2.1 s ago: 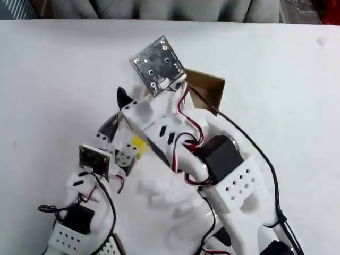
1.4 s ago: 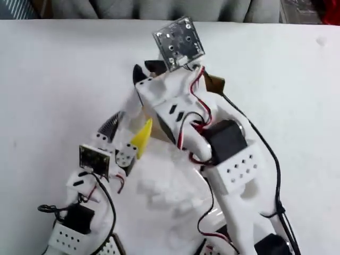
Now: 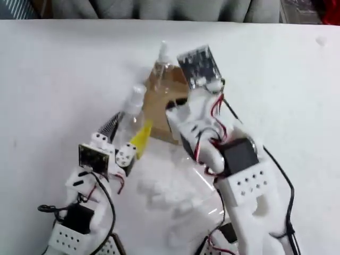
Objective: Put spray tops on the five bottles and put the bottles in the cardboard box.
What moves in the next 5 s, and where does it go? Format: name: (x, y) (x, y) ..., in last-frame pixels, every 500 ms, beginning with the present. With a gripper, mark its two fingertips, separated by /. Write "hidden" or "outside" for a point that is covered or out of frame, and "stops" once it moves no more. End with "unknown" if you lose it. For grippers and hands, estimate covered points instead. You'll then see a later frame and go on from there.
clear plastic bottle: (127, 132) (118, 125) (121, 125) (119, 130) (117, 133) (118, 133) (120, 132) (120, 124) (121, 115) (130, 102) (143, 93)
white spray top: (137, 98) (118, 86) (122, 83) (121, 91) (119, 95) (121, 97) (115, 105) (113, 99) (113, 91) (126, 73) (143, 62)
left gripper: (123, 111)/(151, 119) (113, 105)/(140, 107) (114, 106)/(141, 107) (113, 112)/(140, 115) (111, 114)/(139, 119) (113, 116)/(140, 122) (112, 116)/(141, 121) (108, 109)/(141, 112) (107, 100)/(143, 101) (120, 84)/(152, 86) (136, 74)/(164, 77)
right gripper: (169, 102)/(176, 99) (150, 133)/(156, 130) (124, 159)/(130, 148) (120, 167)/(128, 152) (120, 167)/(127, 154) (114, 173)/(125, 158) (122, 166)/(130, 151) (158, 153)/(164, 145) (194, 142)/(199, 140) (227, 137)/(232, 137) (249, 134)/(253, 135)

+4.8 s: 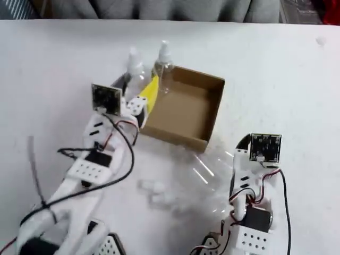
clear plastic bottle: (135, 93) (156, 92) (154, 93) (156, 93) stops
white spray top: (135, 61) (156, 63) (154, 63) (157, 64) (162, 70) (159, 69) stops
left gripper: (129, 73)/(158, 75) (147, 76)/(174, 79) (145, 77)/(170, 79) (145, 78)/(172, 82) (145, 81)/(179, 90) (143, 83)/(180, 95) (139, 91)/(175, 102) (126, 112)/(164, 123) (95, 132)/(133, 133) (85, 144)/(121, 143) (87, 148)/(116, 148)
right gripper: (249, 134)/(253, 135) (249, 134)/(253, 135) (249, 134)/(253, 135) (249, 134)/(253, 135) (249, 134)/(253, 135) (249, 134)/(253, 135) (249, 134)/(253, 135) (249, 134)/(253, 135) (247, 138)/(252, 138) (240, 146)/(249, 144) (232, 155)/(246, 148)

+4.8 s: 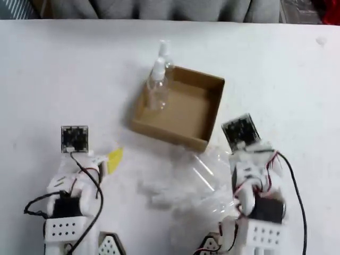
clear plastic bottle: (235, 166) (233, 165) (231, 164) (235, 150) (217, 138) (158, 156) (128, 167) (129, 164) (131, 161) stops
white spray top: (153, 186) (153, 186) (153, 186) (153, 186) (153, 186) (153, 186) (153, 186) (153, 186) (153, 186) (155, 184) (161, 179)
white spray top: (164, 200) (164, 200) (164, 200) (164, 200) (164, 200) (164, 200) (164, 200) (164, 200) (164, 200) (162, 204) (162, 208)
left gripper: (88, 149)/(122, 148) (87, 148)/(109, 147) (87, 147)/(96, 147) (87, 147)/(91, 147) (87, 147)/(91, 147) (85, 147)/(89, 147) stops
right gripper: (234, 151)/(247, 146) (228, 159)/(245, 150) (222, 166)/(244, 153) (223, 156)/(247, 142) (206, 144)/(230, 134) (147, 161)/(169, 149) (124, 175)/(141, 161) (135, 178)/(149, 164) (146, 181)/(157, 168) (153, 190)/(161, 178) (158, 184)/(167, 172)

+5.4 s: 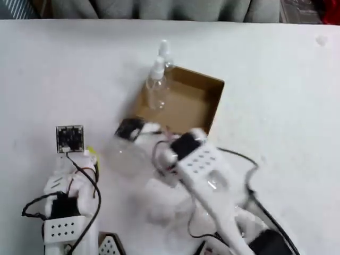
clear plastic bottle: (130, 159) (133, 159) (133, 159) (133, 159) (133, 159) (133, 159) (133, 159) (133, 159) (133, 159) (125, 159) (117, 165)
white spray top: (165, 175) (236, 162) (239, 164) stops
left gripper: (83, 147)/(88, 147) (83, 147)/(89, 147) (94, 148)/(101, 148) (87, 142)/(94, 141) (83, 137)/(91, 136) (90, 139)/(104, 139) (101, 143)/(127, 145) (113, 147)/(150, 151) (114, 146)/(151, 148) (113, 151)/(142, 155) (107, 157)/(140, 163)
right gripper: (163, 179)/(172, 168) (235, 163)/(247, 161) (234, 166)/(246, 166) (232, 167)/(244, 167) stops

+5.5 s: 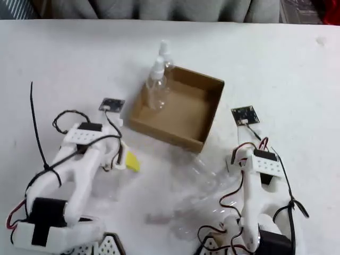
clear plastic bottle: (110, 170) (109, 167) (107, 153) (103, 128) (103, 115) (118, 116) (132, 126) (125, 127) stops
white spray top: (237, 165) (237, 165) (238, 162) (243, 154) (251, 125) (250, 80) (210, 60) (156, 50) (139, 47) (127, 54) (123, 72)
left gripper: (100, 163)/(139, 171) (100, 161)/(131, 167) (98, 145)/(126, 148) (95, 117)/(123, 118) (94, 102)/(124, 105) (109, 101)/(140, 108) (123, 111)/(154, 118) (118, 109)/(145, 115) (115, 107)/(143, 113) stops
right gripper: (232, 168)/(244, 167) (232, 168)/(244, 167) (233, 165)/(245, 165) (237, 156)/(251, 156) (243, 124)/(260, 124) (238, 77)/(260, 79) (196, 56)/(221, 58) (141, 48)/(167, 45) (124, 49)/(149, 43) (112, 56)/(137, 49) (110, 73)/(131, 66)

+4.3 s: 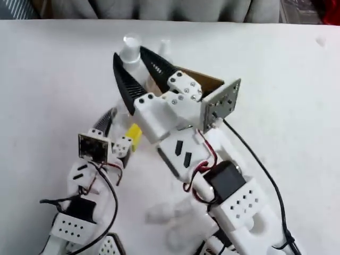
clear plastic bottle: (123, 126) (123, 126) (123, 128) (123, 129) (123, 129) (126, 128) (125, 124) (122, 120) (129, 128) (127, 127) (130, 137)
white spray top: (131, 50) (122, 60) (123, 86) (122, 98) (119, 98) (116, 99) (109, 96) (102, 89) (114, 92) (113, 92) (115, 106)
left gripper: (115, 107)/(143, 113) (115, 107)/(143, 113) (115, 108)/(143, 112) (115, 108)/(143, 112) (115, 109)/(143, 113) (115, 112)/(142, 113) (113, 112)/(138, 110) (111, 109)/(133, 105) (119, 114)/(142, 111) (118, 113)/(141, 111) (121, 123)/(146, 123)
right gripper: (115, 52)/(141, 46) (108, 62)/(132, 54) (110, 87)/(129, 77) (115, 96)/(128, 87) (127, 97)/(133, 94) (147, 131)/(153, 129) (148, 162)/(154, 159) (125, 180)/(130, 175) (117, 171)/(125, 165) (124, 164)/(131, 158) (122, 171)/(132, 161)

